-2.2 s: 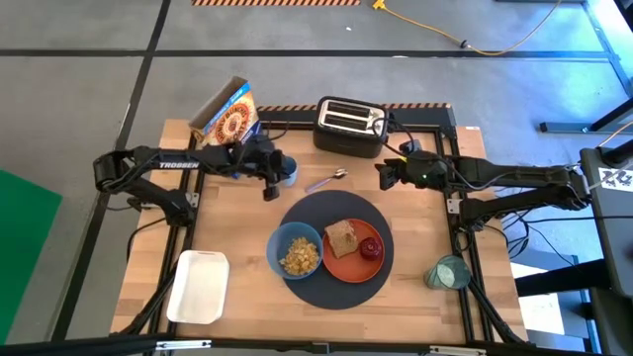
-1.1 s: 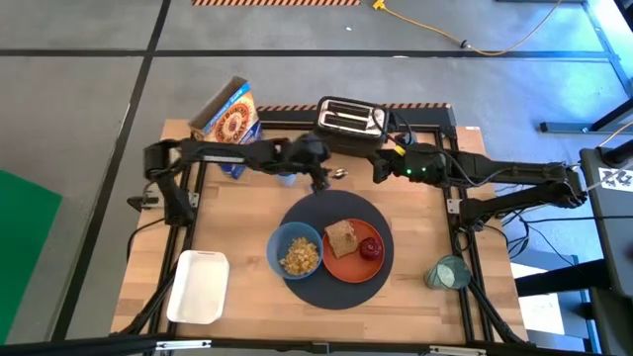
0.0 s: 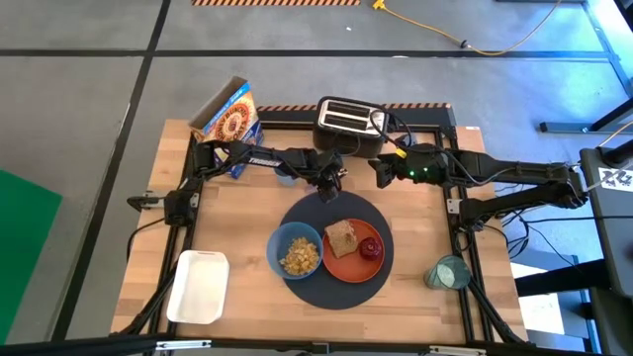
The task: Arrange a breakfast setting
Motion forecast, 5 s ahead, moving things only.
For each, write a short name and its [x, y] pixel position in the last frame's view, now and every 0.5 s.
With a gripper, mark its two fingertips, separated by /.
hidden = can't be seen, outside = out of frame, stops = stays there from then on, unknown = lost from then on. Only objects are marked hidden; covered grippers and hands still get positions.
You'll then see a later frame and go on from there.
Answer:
metal spoon with lilac handle: [327, 180] [329, 180] [329, 199] [330, 208] [331, 204] [328, 206] stops
robot's left gripper: [326, 177]/[330, 185] [329, 184]/[330, 186] [327, 195]/[328, 198] [334, 207]/[334, 210] [333, 203]/[333, 206] [332, 204]/[334, 206] [323, 208]/[326, 211] [323, 193]/[330, 203] [365, 196]/[369, 210] [361, 157]/[368, 171] [338, 146]/[344, 160]
robot's right gripper: [368, 161]/[377, 156] [369, 157]/[378, 152] [383, 158]/[391, 153] [391, 154]/[399, 150] [391, 157]/[399, 153] [391, 158]/[399, 153] [391, 158]/[399, 153] [390, 162]/[398, 156] [399, 179]/[404, 171] [441, 225]/[443, 218] [448, 250]/[449, 240]

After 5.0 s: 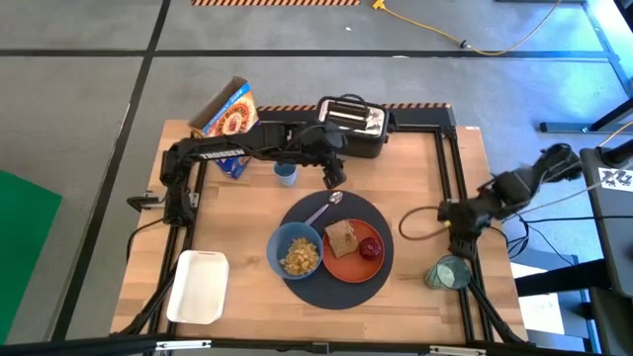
green drinking glass: [448, 273] [448, 273] [443, 272] [425, 240] [401, 213] [379, 204] [366, 200] [361, 200] stops
robot's left gripper: [338, 146]/[344, 160] [334, 143]/[341, 158] [336, 148]/[342, 162] [339, 158]/[344, 173] [344, 160]/[349, 175] [327, 159]/[333, 175] [315, 151]/[322, 167] [314, 151]/[321, 167] [316, 149]/[322, 166] [328, 166]/[324, 185] [327, 171]/[325, 188]
robot's right gripper: [448, 250]/[449, 240] [451, 264]/[452, 252] [443, 258]/[445, 252] [442, 244]/[442, 243] [419, 192]/[419, 192] [387, 187]/[387, 187] [376, 194]/[376, 194] [368, 192]/[372, 190] [361, 176]/[369, 172] [379, 187]/[377, 176] [382, 186]/[380, 177]

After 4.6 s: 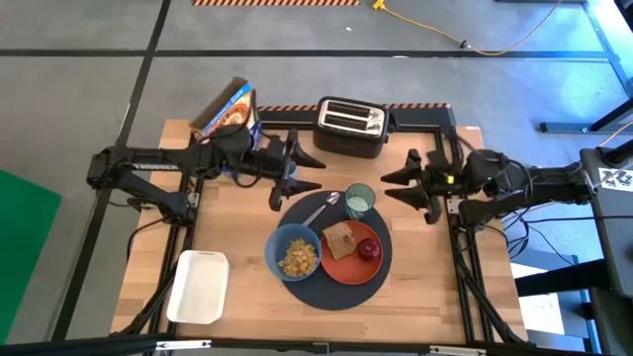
robot's left gripper: [325, 167]/[321, 185] [326, 170]/[324, 185] [301, 161]/[305, 168] [297, 162]/[303, 171] [303, 150]/[301, 160] [282, 174]/[282, 181] [263, 185]/[260, 194] [241, 188]/[238, 197] [244, 199]/[240, 207] [250, 198]/[248, 206] [252, 199]/[250, 207]
robot's right gripper: [383, 191]/[380, 180] [386, 184]/[384, 177] [389, 173]/[389, 170] [376, 179]/[376, 176] [412, 182]/[412, 180] [412, 173]/[412, 172] [412, 196]/[412, 196] [412, 202]/[412, 202] [407, 206]/[407, 206] [404, 208]/[404, 208] [397, 213]/[397, 213]

